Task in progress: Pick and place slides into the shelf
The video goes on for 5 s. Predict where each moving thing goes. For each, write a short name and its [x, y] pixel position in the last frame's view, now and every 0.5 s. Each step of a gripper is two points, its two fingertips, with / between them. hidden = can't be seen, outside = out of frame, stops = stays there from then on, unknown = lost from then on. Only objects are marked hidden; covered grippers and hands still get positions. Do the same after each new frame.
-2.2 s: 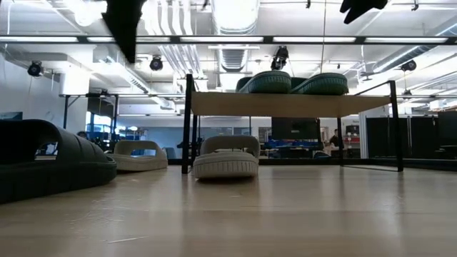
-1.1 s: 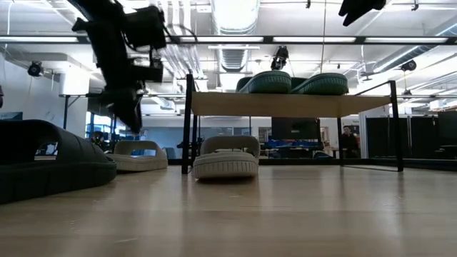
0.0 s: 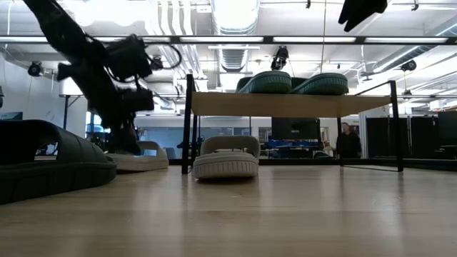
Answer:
beige slide sandal: [138, 156] [136, 155] [151, 143] [137, 60] [173, 14] [254, 6] [311, 25] [345, 63] [328, 119] [306, 149] [302, 154]
robot's left gripper: [141, 141]/[143, 151] [145, 144]/[147, 150] [155, 138]/[155, 138] [135, 74]/[135, 74] outside outside [292, 14]/[292, 14] [311, 55]/[311, 55] [290, 107]/[290, 108] [274, 124]/[278, 128] [278, 107]/[297, 119]
robot's right gripper: [341, 25]/[346, 32] [341, 26]/[347, 33] [341, 27]/[347, 33] [341, 26]/[346, 32] [336, 24]/[343, 31] [353, 29]/[358, 36] [344, 20]/[349, 27] [344, 21]/[349, 27] [347, 22]/[352, 28] [351, 24]/[356, 30] [351, 24]/[356, 30]

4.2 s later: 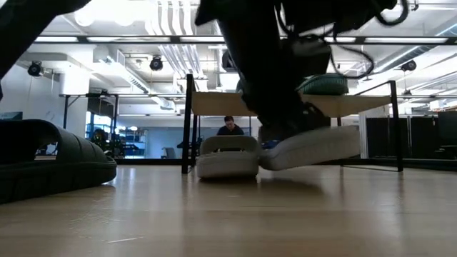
beige slide sandal: [308, 146] [304, 151] [300, 156] [298, 158] [298, 158] [298, 158] [298, 158] [298, 158] [292, 158] [281, 157] [279, 157]
robot's left gripper: [282, 118]/[284, 120] [273, 127]/[283, 135] [279, 79]/[300, 88] [260, 6]/[277, 1] outside [159, 21]/[159, 21] [135, 55]/[135, 55] [116, 85]/[116, 85] [107, 89]/[107, 89] [110, 90]/[110, 90] [59, 72]/[59, 72]
robot's right gripper: [350, 24]/[355, 29] [351, 24]/[356, 30] [351, 24]/[356, 30] [394, 8]/[394, 20] [417, 27]/[417, 28] [385, 58]/[385, 59] [344, 102]/[344, 103] [327, 156]/[327, 156] [322, 169]/[323, 170] [285, 159]/[285, 159] [297, 49]/[297, 50]

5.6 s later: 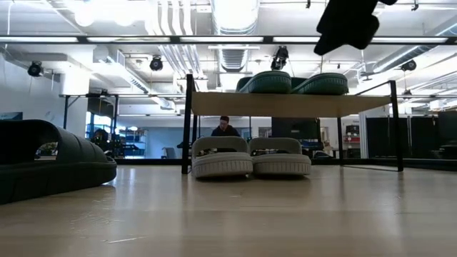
robot's right gripper: [324, 34]/[320, 52] [330, 27]/[320, 45] [318, 19]/[313, 32] [310, 30]/[309, 42] [310, 38]/[309, 48] [322, 57]/[319, 62] [328, 68]/[324, 72] [326, 68]/[324, 73] [326, 68]/[324, 73] [326, 68]/[324, 73] [322, 68]/[321, 72]

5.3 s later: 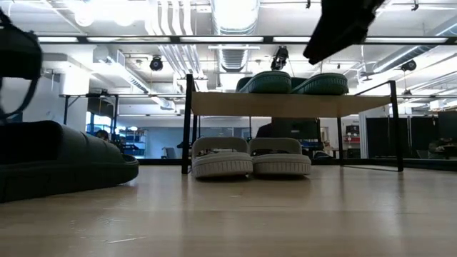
black slide sandal: hidden hidden [87, 41] [197, 44] [333, 48] [375, 78] [353, 128] [361, 151] [364, 154] [368, 157] [371, 159]
robot's left gripper: [6, 140]/[6, 141] [34, 86]/[34, 86] [90, 46]/[90, 46] [209, 23]/[209, 23] [315, 40]/[315, 40] [348, 81]/[348, 81] [331, 111]/[332, 111] [344, 112]/[363, 109] [334, 50]/[355, 40] [193, 1]/outside [141, 19]/[147, 17]
robot's right gripper: [306, 57]/[311, 63] [290, 36]/[299, 45] [327, 23]/[337, 35] [345, 24]/[353, 37] [348, 23]/[355, 36] [358, 22]/[364, 35] [361, 24]/[367, 37] [395, 35]/[399, 47] [443, 38]/[439, 52] outside outside

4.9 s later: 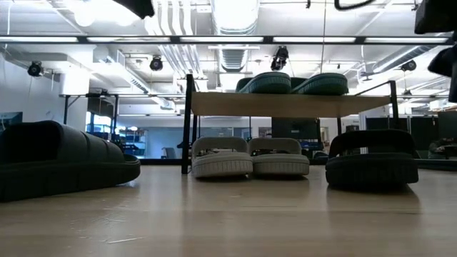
robot's left gripper: [146, 13]/[152, 12] [137, 28]/[143, 28] [136, 21]/[141, 20] stops
robot's right gripper: outside [442, 115]/[442, 115] [434, 151]/[434, 151] [399, 161]/[399, 161] [367, 153]/[367, 153] [419, 159]/[418, 159] outside outside outside outside outside

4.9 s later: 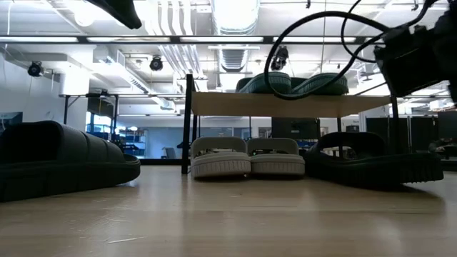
black slide sandal: [373, 161] [373, 161] [373, 161] [368, 158] [363, 157] [359, 158] stops
black slide sandal: [59, 162] [59, 162] [59, 162] [59, 162] [59, 162] [59, 162] [59, 162] [59, 162] [60, 162] [72, 85] [242, 31]
robot's left gripper: [136, 23]/[140, 22] [136, 23]/[141, 22] [134, 23]/[138, 22] [133, 23]/[137, 21] [133, 23]/[137, 22] [128, 23]/[132, 22] [42, 15]/[27, 7] [37, 79]/outside [57, 114]/[37, 132] [100, 121]/[99, 121] [250, 31]/[250, 30]
robot's right gripper: outside outside outside [448, 180]/[448, 180] [408, 161]/[408, 161] [396, 142]/[396, 142] [377, 40]/[377, 54] [369, 4]/[368, 24] outside/[364, 18] [353, 3]/[358, 20] outside

